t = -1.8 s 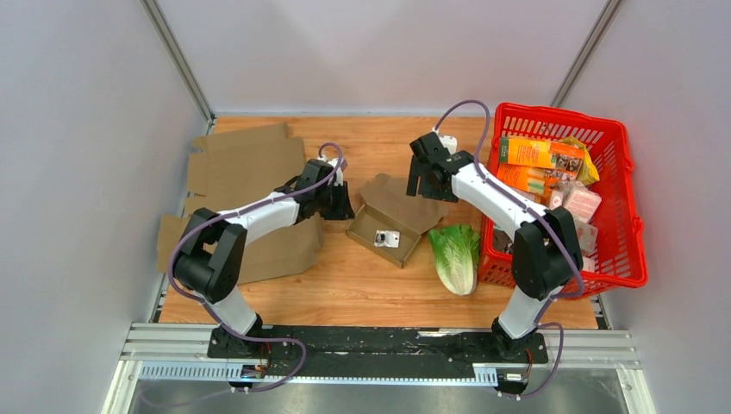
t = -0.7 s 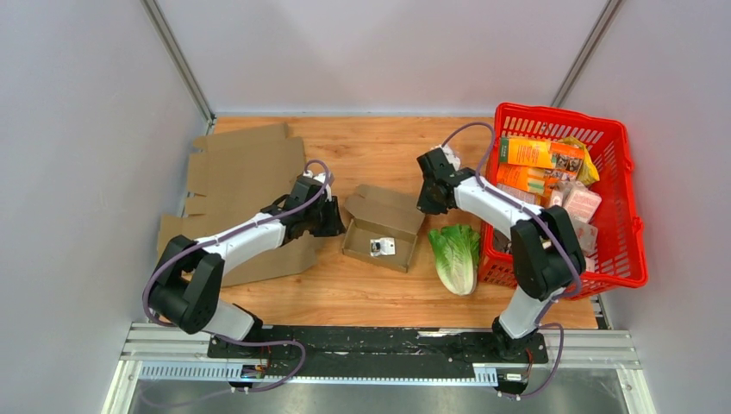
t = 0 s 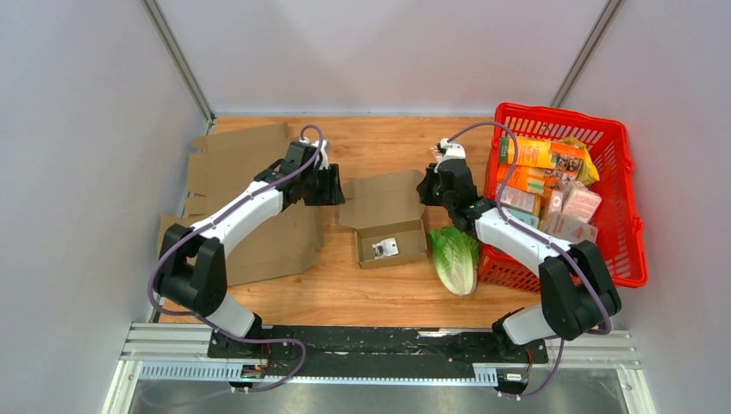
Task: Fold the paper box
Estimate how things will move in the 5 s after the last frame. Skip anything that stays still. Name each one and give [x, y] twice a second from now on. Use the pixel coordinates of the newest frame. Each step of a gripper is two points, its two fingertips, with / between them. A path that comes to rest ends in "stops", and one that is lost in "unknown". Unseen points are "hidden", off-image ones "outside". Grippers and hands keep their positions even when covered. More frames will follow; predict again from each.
brown cardboard box: [385, 220] [384, 214] [382, 216] [378, 217] [371, 217] [369, 215] [367, 212] [371, 205] [375, 202] [378, 204] [382, 207]
small white and black packet: [385, 248] [374, 245] [373, 249] [367, 250] [353, 248] [350, 246] [348, 242] [353, 233] [357, 229] stops
robot's left gripper: [329, 201]/[344, 201] [334, 210]/[349, 210] [336, 202]/[352, 201] [343, 201]/[343, 201] [335, 195]/[335, 195] [333, 190]/[333, 190] [333, 189]/[333, 189] [340, 177]/[340, 177] [341, 184]/[341, 184] [346, 193]/[346, 193] [343, 198]/[343, 198]
robot's right gripper: [418, 188]/[418, 188] [414, 182]/[414, 182] [412, 185]/[412, 185] [411, 184]/[411, 184] [400, 183]/[404, 182] [401, 193]/[412, 191] [400, 198]/[400, 198] [406, 187]/[406, 187] [406, 183]/[406, 183] [409, 196]/[410, 197] [402, 205]/[428, 206]

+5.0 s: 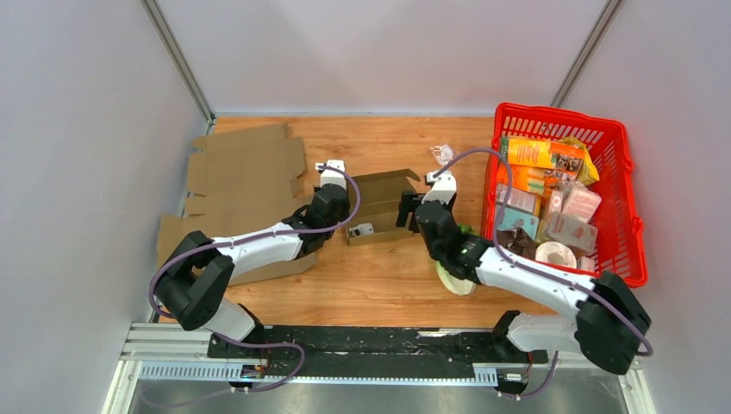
brown cardboard box: [382, 207] [384, 207] [387, 206] [389, 207] [387, 213] [389, 216] [382, 221] stops
small white and black packet: [361, 230] [367, 228] [372, 226] [377, 225] [378, 227] [378, 226] [370, 231] [379, 233] stops
robot's left gripper: [343, 198]/[343, 198] [347, 197]/[347, 197] [349, 195]/[349, 195] [353, 195]/[353, 195] [353, 197]/[353, 197] [354, 208]/[364, 210] [348, 214]/[358, 215] [332, 206]/[343, 205] [346, 214]/[358, 208] [354, 217]/[364, 208] [355, 207]/[366, 198]
robot's right gripper: [401, 205]/[429, 205] [405, 173]/[434, 176] [399, 179]/[422, 189] [415, 164]/[439, 177] [404, 181]/[418, 192] [403, 186]/[414, 195] [402, 186]/[415, 196] [400, 187]/[413, 196] stops

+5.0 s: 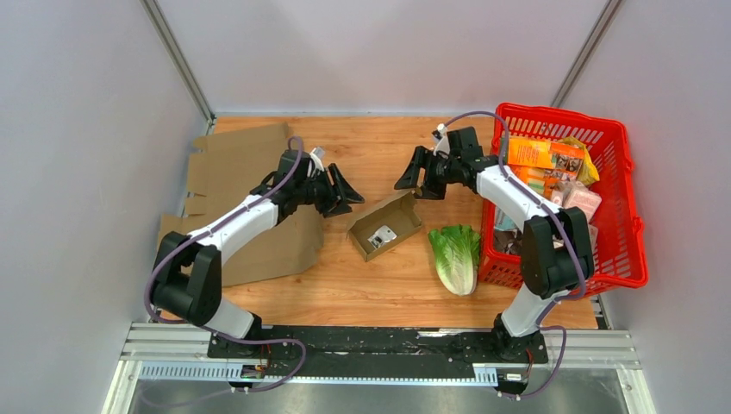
robot's left gripper: [352, 208]/[363, 199] [334, 230]/[349, 224] [348, 235]/[359, 222] [355, 215]/[363, 200] [330, 225]/[336, 223] [342, 248]/[343, 248] [347, 250]/[348, 250] [360, 235]/[361, 234] [366, 235]/[367, 234] [348, 247]/[355, 246] [349, 240]/[354, 239]
robot's right gripper: [396, 186]/[414, 195] [395, 189]/[416, 197] [392, 187]/[412, 196] [394, 187]/[417, 197] [398, 210]/[426, 201] [369, 252]/[382, 242] [362, 254]/[374, 245] [365, 255]/[374, 249] [365, 253]/[371, 250] [387, 243]/[409, 234] [400, 165]/[429, 167]

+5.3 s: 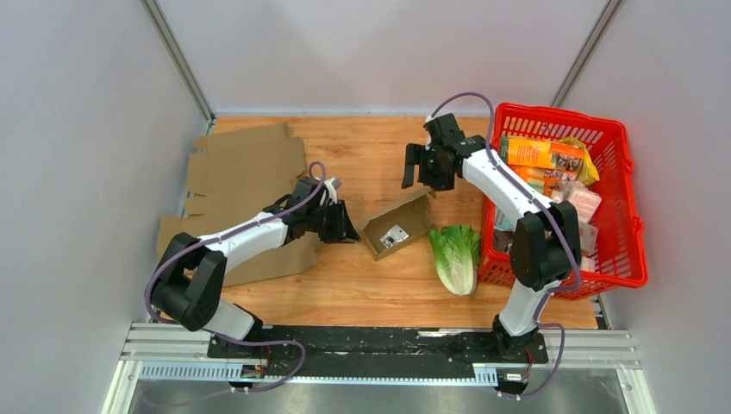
brown cardboard box: [397, 224] [403, 223] [401, 224] [405, 225] [409, 229] [385, 231] [369, 230] [371, 224] [375, 221] [383, 218] [389, 217]
robot's left gripper: [356, 240]/[360, 239] [369, 230]/[373, 229] [363, 231]/[368, 230] [367, 218]/[377, 218] [391, 236]/[396, 236] [347, 224]/[358, 226] [325, 233]/[338, 232] [331, 232]/[345, 232] [339, 222]/[352, 221] [331, 217]/[345, 214] [334, 213]/[349, 208]
robot's right gripper: [404, 187]/[430, 189] [406, 195]/[431, 200] [402, 205]/[427, 212] [415, 198]/[447, 198] [416, 212]/[437, 213] [388, 215]/[406, 220] [393, 219]/[409, 220] [402, 222]/[406, 223] [399, 206]/[410, 209] [407, 204]/[416, 206] [409, 202]/[421, 204]

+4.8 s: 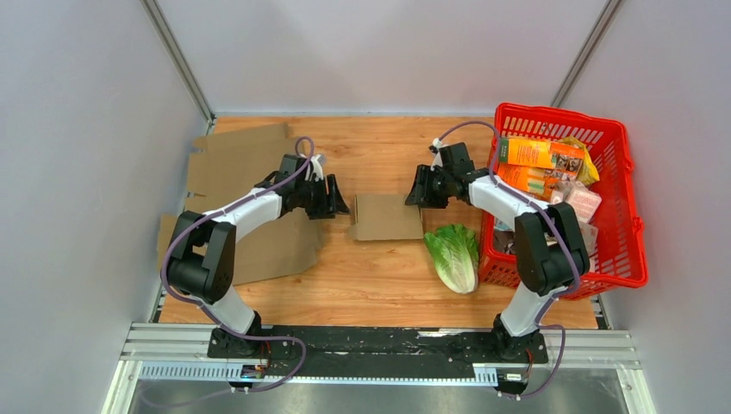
robot's left gripper: [336, 215]/[349, 211] [336, 209]/[351, 204] [339, 213]/[355, 206] [352, 213]/[366, 206] [355, 213]/[369, 205] [354, 213]/[369, 204] [346, 214]/[363, 207] [350, 203]/[363, 195] [348, 209]/[362, 201] [361, 200]/[368, 190] [354, 215]/[361, 203]
robot's right gripper: [407, 202]/[420, 205] [407, 201]/[425, 204] [418, 206]/[427, 207] [424, 204]/[427, 205] [426, 203]/[428, 204] [429, 203]/[429, 203] [426, 199]/[426, 200] [424, 204]/[424, 204] [421, 200]/[421, 200] [418, 198]/[418, 198] [385, 204]/[414, 189]

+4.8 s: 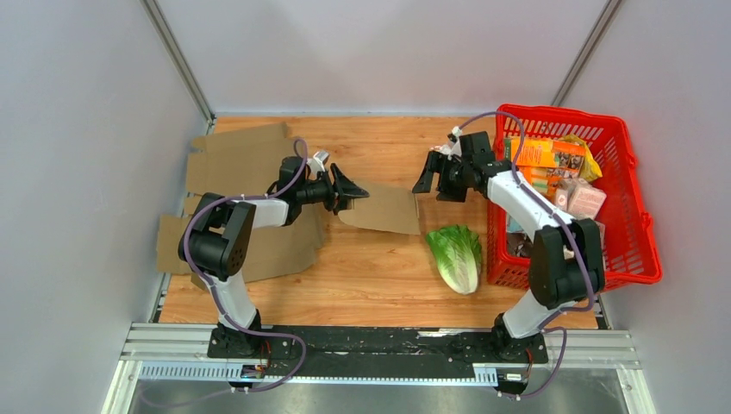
brown cardboard box: [380, 208] [366, 225] [365, 237] [365, 234] [372, 231] [382, 244] [389, 258] [390, 268] stops
robot's left gripper: [362, 203]/[367, 193] [346, 222]/[353, 208] [347, 232]/[352, 215] [346, 228]/[351, 212] [337, 216]/[347, 200] [317, 224]/[333, 213] [306, 224]/[319, 221] [314, 226]/[324, 221] [340, 213]/[348, 210] [353, 230]/[358, 229] [356, 238]/[358, 238]
robot's right gripper: [413, 191]/[435, 197] [356, 248]/[374, 214] [360, 253]/[374, 221] [361, 241]/[373, 219] [368, 239]/[377, 223] [384, 249]/[394, 234] [388, 275]/[397, 259] [385, 285]/[401, 258] [396, 284]/[416, 258] [392, 276]/[408, 258] [392, 275]/[406, 259]

